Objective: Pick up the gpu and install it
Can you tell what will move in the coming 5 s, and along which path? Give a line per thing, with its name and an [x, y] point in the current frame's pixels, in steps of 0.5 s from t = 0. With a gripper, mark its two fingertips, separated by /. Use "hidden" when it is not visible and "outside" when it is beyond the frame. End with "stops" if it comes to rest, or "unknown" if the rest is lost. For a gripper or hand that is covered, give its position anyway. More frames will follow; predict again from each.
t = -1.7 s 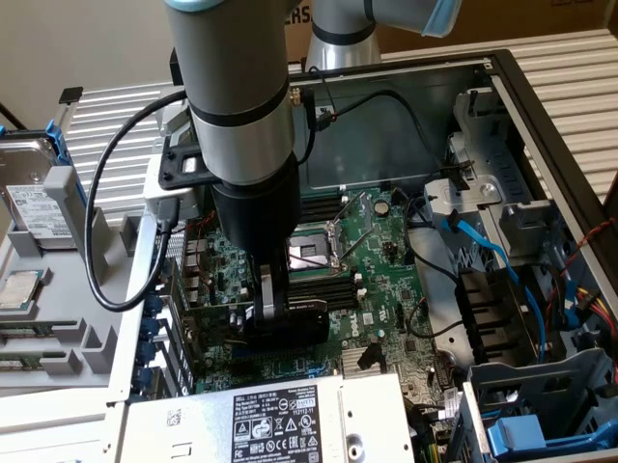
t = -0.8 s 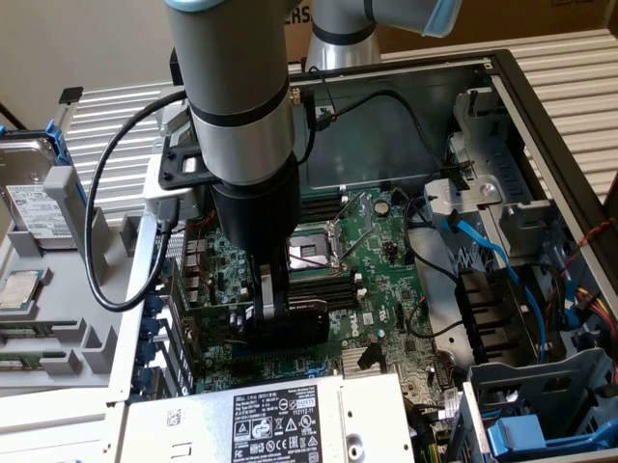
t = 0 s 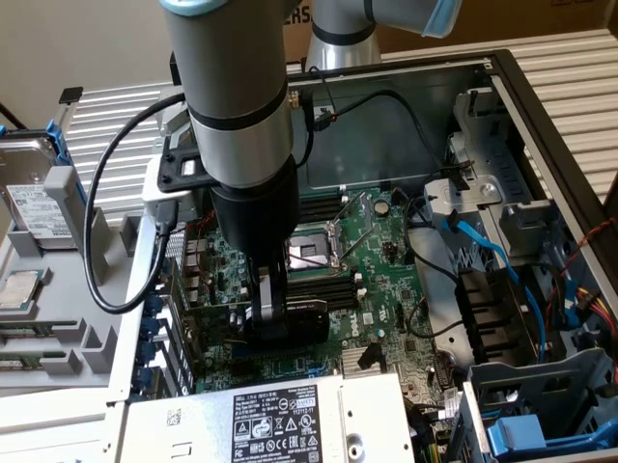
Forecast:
black robot gripper: [273, 337]/[273, 315] [273, 337]/[273, 312] [273, 338]/[273, 309] [273, 339]/[273, 306] [272, 339]/[272, 303] [272, 338]/[272, 299] [271, 335]/[271, 296] [270, 333]/[270, 293] [269, 331]/[269, 289] [268, 326]/[269, 284] [267, 322]/[268, 279]

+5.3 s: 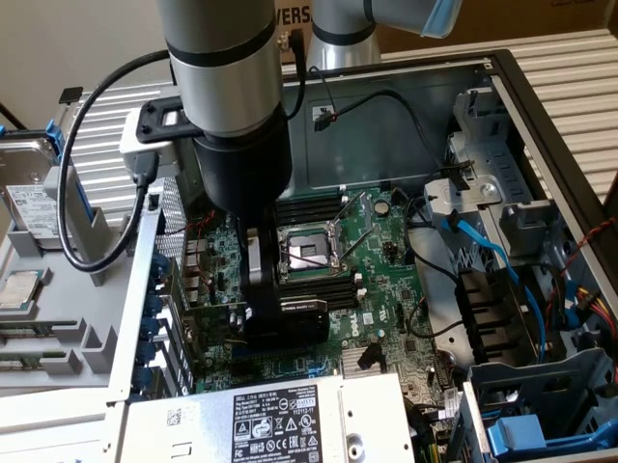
black robot gripper: [267, 319]/[267, 276] [266, 314]/[267, 271] [266, 312]/[267, 269] [266, 312]/[267, 269] [261, 305]/[261, 272] [256, 299]/[256, 275] [251, 293]/[251, 278] [246, 290]/[246, 281] [242, 297]/[242, 289] [238, 303]/[238, 297] [235, 306]/[235, 300]

